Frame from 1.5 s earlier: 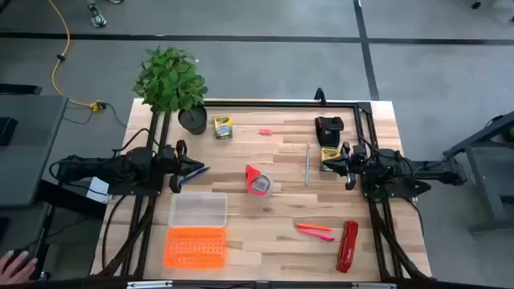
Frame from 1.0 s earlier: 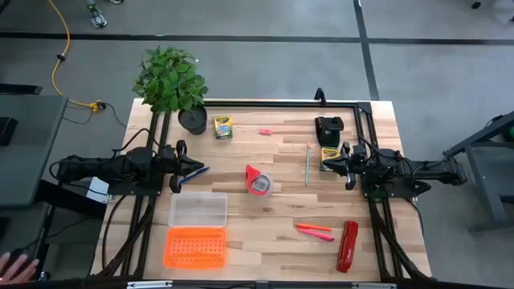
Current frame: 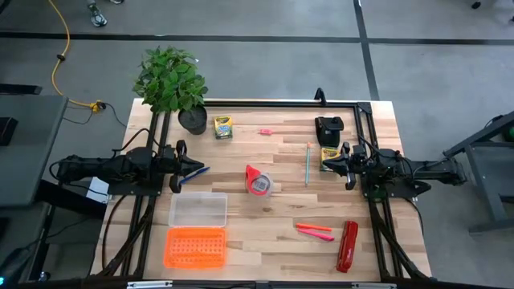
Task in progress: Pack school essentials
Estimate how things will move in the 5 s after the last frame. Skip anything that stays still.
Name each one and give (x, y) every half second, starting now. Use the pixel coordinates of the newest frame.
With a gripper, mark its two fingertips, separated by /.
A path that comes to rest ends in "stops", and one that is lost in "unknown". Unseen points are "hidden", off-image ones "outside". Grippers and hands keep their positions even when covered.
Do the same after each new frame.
robot's left gripper: (204, 166)/(204, 166) (204, 166)/(204, 166) (204, 166)/(204, 166) (204, 166)/(204, 166) (204, 166)/(204, 166) (204, 166)/(204, 166) (203, 163)/(203, 164) (193, 137)/(192, 138) (200, 131)/(200, 135) stops
robot's right gripper: (322, 163)/(322, 163) (322, 163)/(322, 163) (322, 163)/(322, 163) (322, 163)/(322, 163) (322, 163)/(322, 163) (340, 136)/(340, 136) (318, 133)/(318, 133) (309, 130)/(309, 130) (308, 135)/(309, 134) (327, 156)/(338, 153) (334, 160)/(344, 161)

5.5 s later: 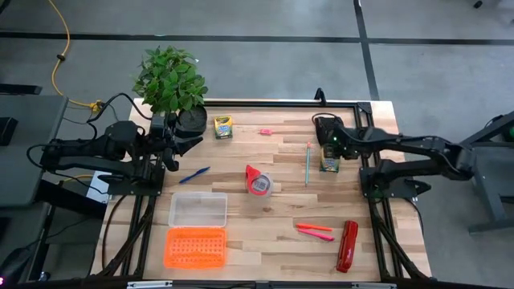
yellow crayon box: (330, 159) (328, 160) (326, 158) (307, 145) (288, 135) (264, 132) (252, 135) (251, 133) (251, 130) (251, 129) (241, 131)
robot's left gripper: (203, 133)/(203, 137) (203, 133)/(203, 137) (203, 132)/(203, 137) (203, 131)/(203, 136) (225, 135)/(226, 145) (238, 135)/(240, 146) (243, 133)/(246, 144) (245, 130)/(249, 140) (249, 132)/(252, 138) (250, 134)/(250, 135) (243, 133)/(243, 135)
robot's right gripper: (335, 155)/(342, 156) (331, 157)/(336, 158) (332, 155)/(333, 155) (313, 141)/(313, 141) (297, 129)/(297, 129) (268, 128)/(268, 128) (259, 129)/(259, 129) (259, 128)/(259, 128) (260, 126)/(260, 126) (259, 126)/(260, 125) (273, 123)/(279, 118)

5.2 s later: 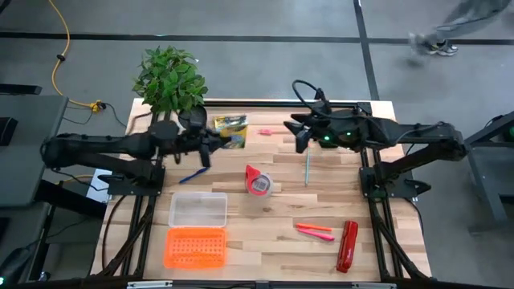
yellow crayon box: (234, 132) (217, 177) (201, 212) (204, 212) (207, 213) (208, 214) (209, 212) (210, 209) stops
robot's left gripper: (230, 138)/(231, 140) (211, 181)/(211, 183) (195, 212)/(195, 213) (203, 208)/(203, 210) (202, 211)/(202, 212) (203, 211)/(202, 213) (205, 207)/(204, 213) (209, 194)/(208, 200) (208, 193)/(208, 198) (205, 218)/(205, 218) (207, 216)/(207, 216)
robot's right gripper: (286, 123)/(292, 117) (294, 124)/(300, 117) stops

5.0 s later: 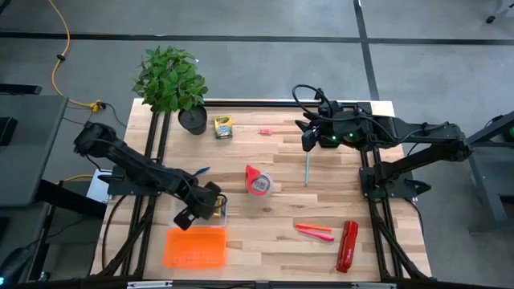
robot's left gripper: (207, 216)/(207, 216) (207, 206)/(207, 206) (188, 205)/(188, 205) (196, 208)/(196, 208) (191, 207)/(191, 207) (212, 159)/(212, 159) (207, 148)/(207, 148) (208, 148)/(208, 148) (215, 149)/(215, 152) (229, 150)/(232, 159) (228, 144)/(232, 154)
robot's right gripper: (296, 122)/(303, 115) (296, 121)/(303, 115) (296, 121)/(303, 115) (296, 122)/(304, 115) (296, 122)/(304, 116) (294, 130)/(300, 121) (282, 142)/(286, 133) (281, 144)/(284, 135) (281, 148)/(282, 141) (283, 147)/(283, 147) (284, 148)/(284, 148)

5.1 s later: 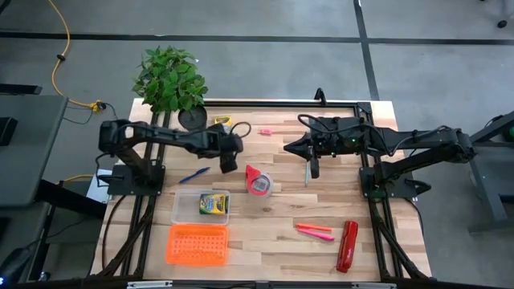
yellow crayon box: (223, 127) hidden hidden hidden (223, 153) hidden hidden (227, 169) stops
robot's left gripper: (227, 142)/(231, 151) (227, 132)/(230, 142) (225, 131)/(226, 139) (225, 136)/(226, 137) (227, 156)/(227, 156) (228, 179)/(228, 180) (229, 169)/(230, 177) (217, 170)/(222, 174) (216, 167)/(222, 168) (220, 166)/(226, 167) (225, 165)/(226, 165)

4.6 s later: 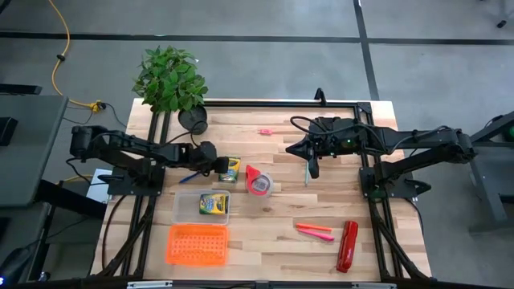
yellow crayon box: (229, 170) (231, 169) (225, 165) (219, 162) (203, 171) (187, 186) (184, 199) (187, 201) stops
robot's left gripper: (220, 167)/(225, 168) (225, 164)/(225, 164) (226, 157)/(226, 157) (218, 151)/(218, 151) (198, 163)/(198, 163) (179, 178)/(179, 178) (175, 200)/(175, 200) (180, 196)/(180, 196) (184, 193)/(184, 193) (183, 191)/(186, 192) (180, 177)/(186, 180)

